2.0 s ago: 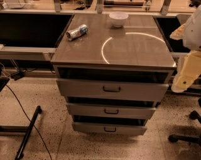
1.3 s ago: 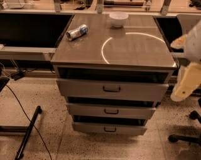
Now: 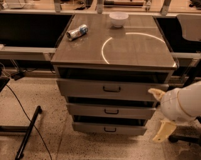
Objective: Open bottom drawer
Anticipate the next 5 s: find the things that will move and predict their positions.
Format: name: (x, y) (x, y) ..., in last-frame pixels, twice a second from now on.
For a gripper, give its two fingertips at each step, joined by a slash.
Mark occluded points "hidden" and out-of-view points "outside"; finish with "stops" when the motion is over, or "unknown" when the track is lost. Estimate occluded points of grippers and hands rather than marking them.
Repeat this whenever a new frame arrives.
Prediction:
white robot gripper with yellow fingers: (149, 91)/(153, 141) (141, 101)/(148, 149) (134, 113)/(142, 159) (128, 125)/(141, 159) (125, 128)/(140, 159) (117, 132)/(136, 159) (114, 136)/(135, 159) (120, 129)/(134, 159) (130, 123)/(133, 156) (131, 124)/(133, 156) (133, 125)/(133, 155)

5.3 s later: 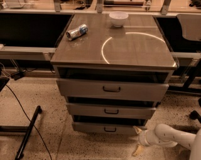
grey bottom drawer with black handle: (109, 125) (109, 125) (109, 125) (109, 125) (109, 125) (109, 125) (109, 125) (109, 127) (109, 129) (109, 130) (109, 133)
white robot gripper with yellow fingers: (133, 126)/(133, 155) (133, 126)/(133, 154) (131, 125)/(131, 153) (130, 124)/(129, 151) (129, 123)/(128, 148) (129, 122)/(127, 144) (128, 123)/(126, 141) (128, 127)/(127, 140) (128, 130)/(128, 143) (128, 134)/(128, 150) (128, 135)/(128, 153)

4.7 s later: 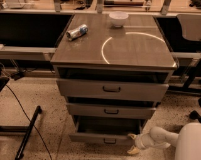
grey bottom drawer with black handle: (109, 131) (109, 133) (109, 136) (109, 136) (109, 136) (109, 136) (109, 136) (108, 138) (108, 140) stops
white robot gripper with yellow fingers: (128, 135)/(128, 152) (128, 135)/(128, 153) (127, 135)/(128, 154) (125, 134)/(126, 144) (123, 134)/(123, 136) (122, 137)/(122, 139) (122, 140)/(123, 142) (124, 144)/(124, 146) (125, 149)/(126, 151) (127, 150)/(128, 152) (131, 144)/(132, 146)

